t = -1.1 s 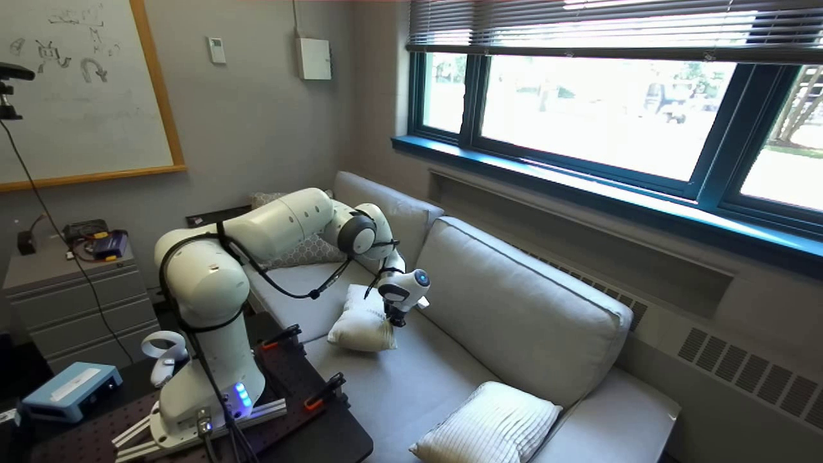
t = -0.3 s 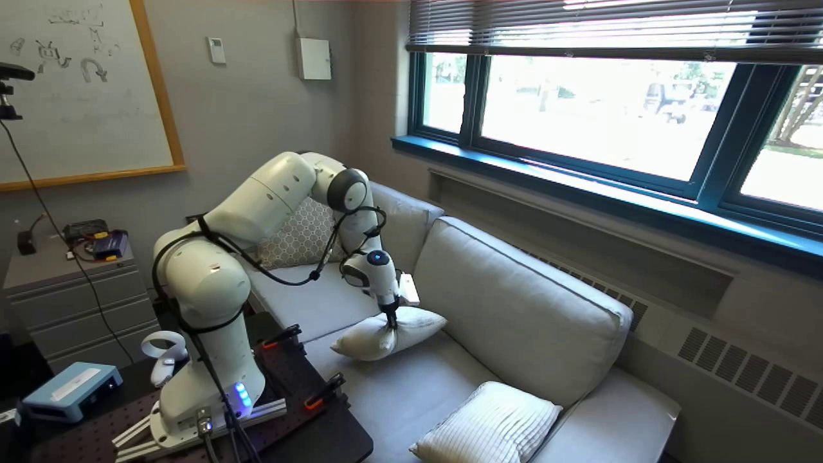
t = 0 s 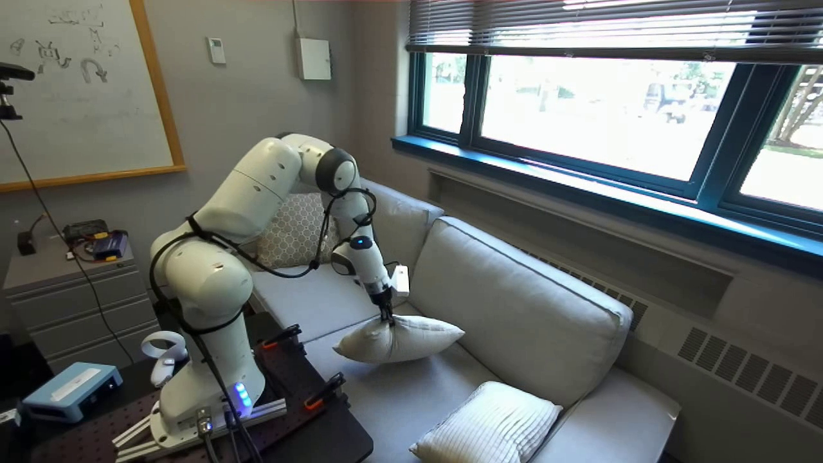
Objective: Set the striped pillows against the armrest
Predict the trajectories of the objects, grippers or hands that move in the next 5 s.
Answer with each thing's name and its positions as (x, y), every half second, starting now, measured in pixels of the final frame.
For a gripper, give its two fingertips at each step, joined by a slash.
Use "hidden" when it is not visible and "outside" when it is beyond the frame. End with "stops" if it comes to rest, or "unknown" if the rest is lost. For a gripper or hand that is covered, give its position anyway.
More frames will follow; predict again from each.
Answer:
white striped pillow: (397, 340) (411, 358) (423, 365) (435, 350) (438, 331) (449, 351) (458, 375) (460, 383) (460, 390) stops
gripper: (392, 322)/(392, 323) (397, 325)/(396, 327) (408, 336)/(408, 337) (419, 325)/(419, 327) (424, 303)/(424, 304) (445, 326)/(445, 327) (448, 364)/(448, 365) (453, 370)/(454, 371) (454, 394)/(455, 396) (450, 397)/(454, 411) (452, 387)/(456, 405)

